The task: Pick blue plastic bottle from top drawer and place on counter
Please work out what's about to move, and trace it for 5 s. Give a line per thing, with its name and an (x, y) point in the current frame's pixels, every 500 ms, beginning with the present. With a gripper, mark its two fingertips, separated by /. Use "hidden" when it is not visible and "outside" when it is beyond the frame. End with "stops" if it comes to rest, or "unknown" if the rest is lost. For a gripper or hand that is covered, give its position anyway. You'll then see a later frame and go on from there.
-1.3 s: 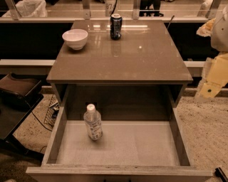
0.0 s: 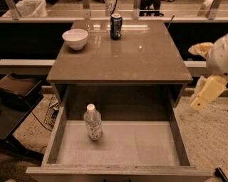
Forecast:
robot gripper with yellow fingers: (189, 111)/(189, 50) (168, 119)/(175, 65) (144, 124)/(155, 74) (134, 126)/(144, 79) (124, 128)/(134, 84) (112, 132)/(121, 90) (103, 137)/(109, 96) (93, 139)/(98, 102) (83, 134)/(88, 110) (82, 132)/(87, 112) (82, 132)/(87, 113)

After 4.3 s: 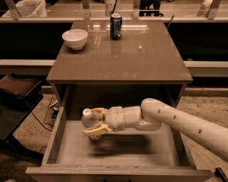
clear plastic water bottle: (91, 125) (91, 126) (93, 115) (98, 96) (110, 69) (121, 47) (130, 39) (139, 31) (143, 35) (144, 42) (144, 42)
robot gripper with yellow fingers: (82, 132)/(88, 111) (82, 132)/(87, 112) (83, 119)/(89, 101) (87, 98)/(94, 82) (99, 68)/(107, 55) (110, 43)/(119, 35) (120, 35)/(128, 29) (129, 27)/(137, 23) (133, 31)/(141, 27) (134, 37)/(142, 33) (134, 38)/(142, 34)

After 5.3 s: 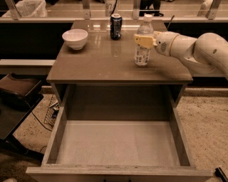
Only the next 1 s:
robot gripper with yellow fingers: (134, 37)/(142, 33) (131, 41)/(146, 32) (128, 44)/(150, 30)

